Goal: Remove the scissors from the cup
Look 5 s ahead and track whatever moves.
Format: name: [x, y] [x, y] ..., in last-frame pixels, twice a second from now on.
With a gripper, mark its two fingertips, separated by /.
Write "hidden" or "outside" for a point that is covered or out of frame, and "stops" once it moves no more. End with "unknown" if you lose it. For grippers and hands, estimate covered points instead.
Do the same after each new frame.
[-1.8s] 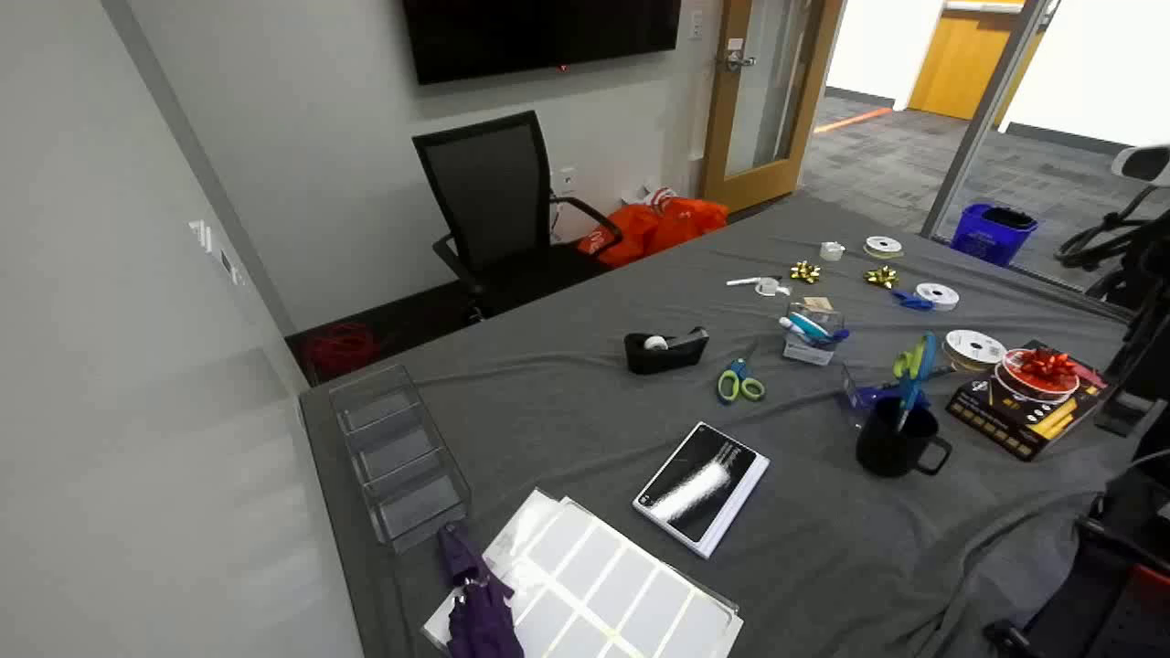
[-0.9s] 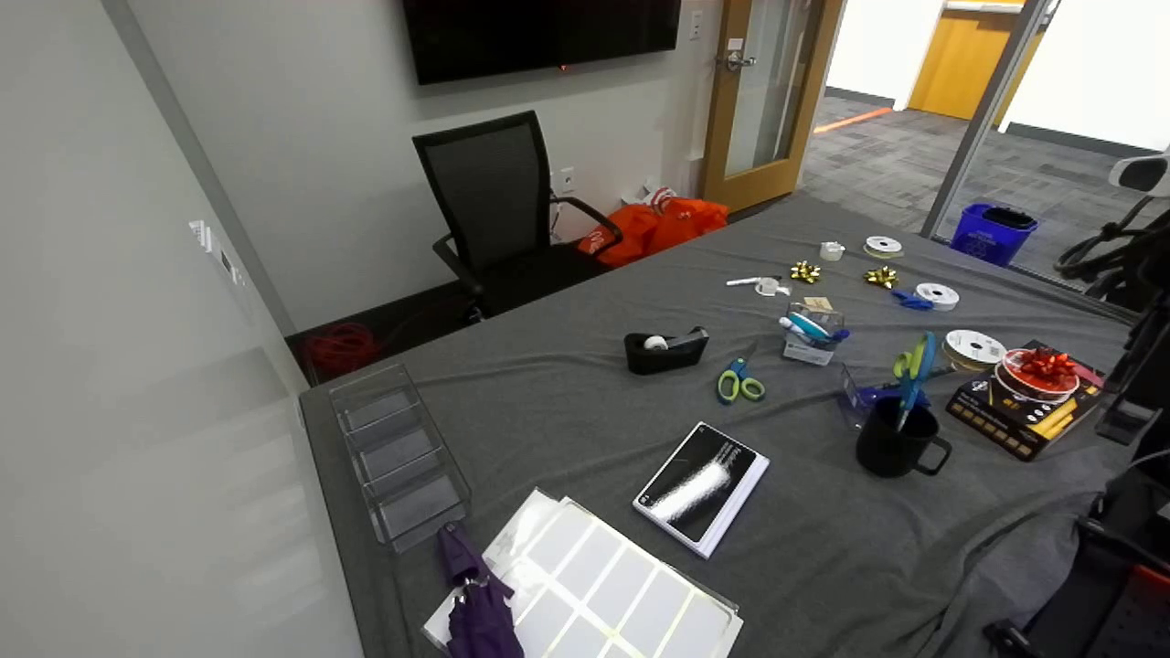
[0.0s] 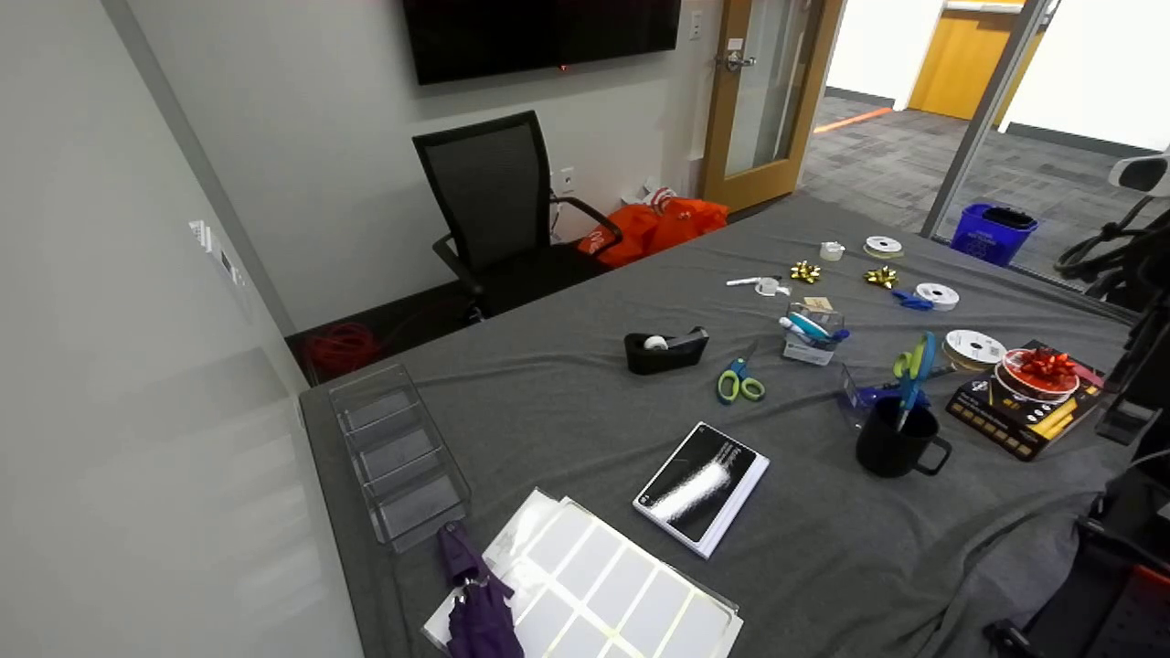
gripper: [1113, 387]/[1110, 429] [1113, 387]/[1110, 429] [1113, 386]/[1110, 428] [1086, 349]/[1057, 374] [1032, 322]/[975, 326] [981, 323]/[918, 317] [971, 337]/[907, 333] [973, 349]/[909, 347] [967, 353]/[903, 350] [941, 359]/[882, 352] [933, 385]/[876, 377]

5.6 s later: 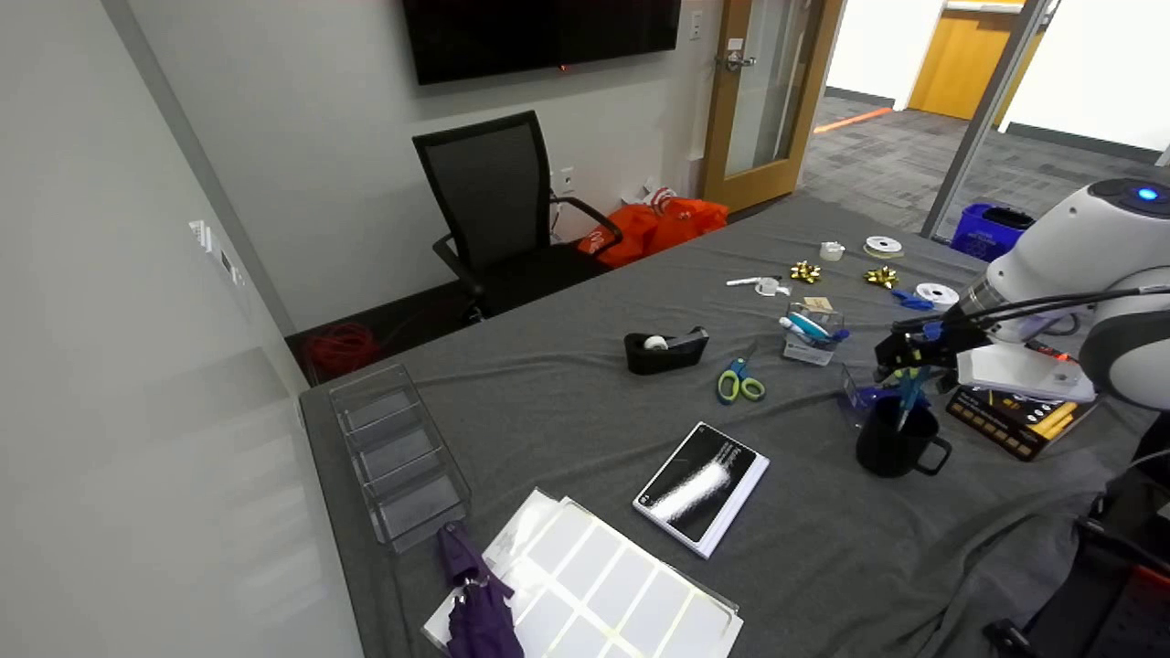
large blue and green scissors: [910, 384] [910, 384] [910, 384] [910, 384] [910, 384] [909, 384] [901, 376] [903, 370] [899, 350] [888, 318] [860, 320]
gripper: [935, 386]/[878, 377] [941, 381]/[884, 372] [937, 384]/[881, 375] [914, 391]/[873, 382] [898, 390]/[885, 387] [893, 389]/[886, 387] [890, 379]/[883, 377] [892, 369]/[885, 367] [899, 365]/[891, 364] [900, 317]/[891, 315] [839, 312]/[831, 308]

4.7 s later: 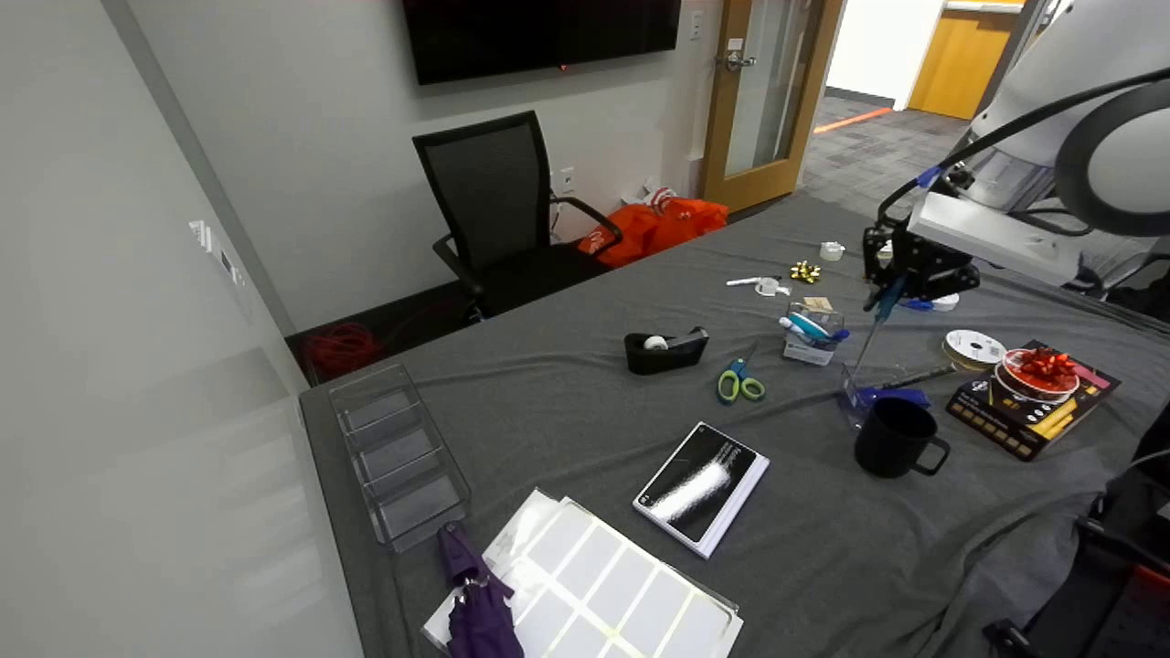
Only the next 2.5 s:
large blue and green scissors: [883, 303] [841, 335] [798, 367] [762, 395] [756, 408] [760, 420]
gripper: [879, 307]/[871, 304] [808, 335]/[802, 330] [762, 369]/[756, 364] [762, 403]/[756, 399] [763, 410]/[747, 400] [786, 411]/[743, 387]

